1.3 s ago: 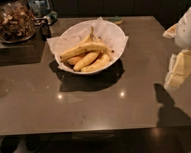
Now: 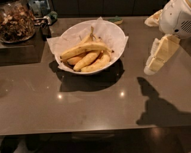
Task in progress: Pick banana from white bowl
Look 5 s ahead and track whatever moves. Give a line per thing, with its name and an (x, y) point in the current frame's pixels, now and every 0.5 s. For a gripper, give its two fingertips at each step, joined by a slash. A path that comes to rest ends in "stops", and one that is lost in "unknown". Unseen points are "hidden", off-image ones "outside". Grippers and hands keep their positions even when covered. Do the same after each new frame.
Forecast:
robot gripper: (147, 72)/(145, 23) (140, 71)/(139, 23) (126, 68)/(125, 23) (114, 65)/(111, 23) (111, 62)/(107, 22) (105, 59)/(100, 22) (98, 56)/(93, 26) (96, 58)/(92, 29) (94, 60)/(92, 33) (93, 60)/(92, 36) (93, 61)/(92, 40)

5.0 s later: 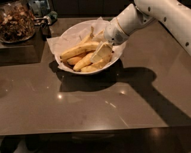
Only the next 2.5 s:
long yellow banana: (86, 48) (87, 49) (87, 49) (90, 48) (97, 44) (102, 42)
robot gripper: (93, 61)/(92, 40) (94, 57)/(93, 40) (95, 53)/(94, 40) (99, 50)/(97, 39) (107, 47)/(105, 35) (113, 45)/(110, 32)

